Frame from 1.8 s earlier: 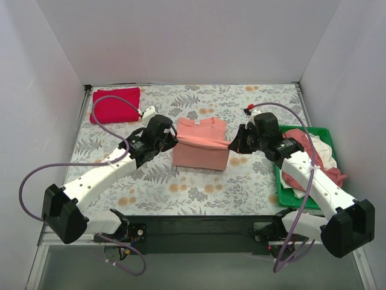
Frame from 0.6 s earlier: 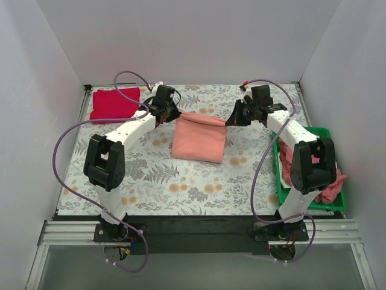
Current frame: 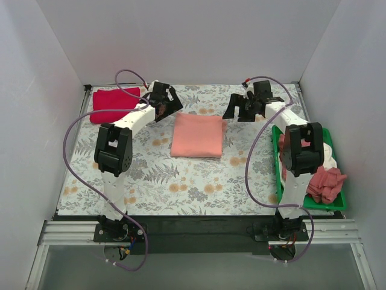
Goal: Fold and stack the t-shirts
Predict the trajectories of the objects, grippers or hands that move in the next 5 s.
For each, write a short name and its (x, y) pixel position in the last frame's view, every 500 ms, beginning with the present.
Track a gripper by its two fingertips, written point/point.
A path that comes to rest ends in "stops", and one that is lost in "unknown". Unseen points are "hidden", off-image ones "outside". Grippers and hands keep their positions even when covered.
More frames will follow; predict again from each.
salmon pink t-shirt: (198, 136) (198, 136) (197, 140) (197, 151) (198, 162) (198, 162) (198, 162) (199, 162) (200, 160) (179, 149) (155, 123)
robot's left gripper: (171, 119)/(178, 103) (181, 130)/(188, 113) (184, 152)/(191, 134) (181, 179)/(189, 161) (170, 171)/(177, 153) (166, 170)/(175, 155) (172, 165)/(179, 155) (179, 160)/(183, 154) (182, 154)/(183, 154) (162, 137)/(162, 136) (144, 109)/(145, 109)
robot's right gripper: (223, 117)/(237, 120) (210, 132)/(222, 133) (209, 155)/(222, 156) (210, 171)/(223, 168) (222, 173)/(237, 169) (228, 175)/(245, 171) (230, 176)/(247, 172) (233, 175)/(251, 172) (237, 174)/(256, 171) stops

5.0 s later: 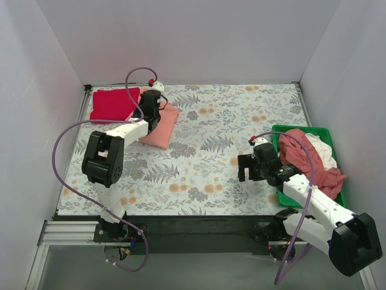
salmon pink t-shirt: (154, 121) (141, 109) (130, 97) (126, 90) (123, 82) (122, 84) (117, 90) (112, 95) (109, 100) stops
robot's left gripper: (144, 109)/(145, 109) (133, 94)/(133, 94) (127, 83)/(128, 83) (126, 81)/(127, 81) (121, 72)/(122, 72) (120, 77)/(121, 77) (115, 85)/(115, 85) (108, 93)/(115, 89) (106, 91)/(118, 81) (112, 85)/(124, 71) (126, 103)/(137, 94)
robot's right gripper: (239, 174)/(259, 172) (242, 169)/(262, 167) (243, 169)/(263, 167) (243, 169)/(263, 167) (243, 167)/(264, 165) (243, 167)/(264, 166) (244, 168)/(264, 167) (242, 164)/(263, 163) (241, 163)/(261, 162) (241, 162)/(261, 161) (241, 168)/(261, 166)

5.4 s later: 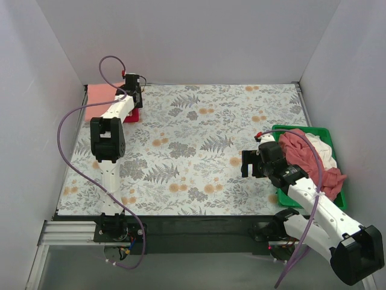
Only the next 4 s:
salmon pink t-shirt: (109, 101) (109, 101) (109, 101) (109, 101) (112, 101) (116, 102) stops
robot's left gripper: (129, 110)/(136, 104) (128, 107)/(134, 102) (126, 110)/(132, 105) (130, 107)/(130, 107) (131, 101)/(131, 100) (136, 113)/(149, 104) (134, 88)/(146, 71) (149, 169)/(156, 150) (141, 181)/(144, 160)

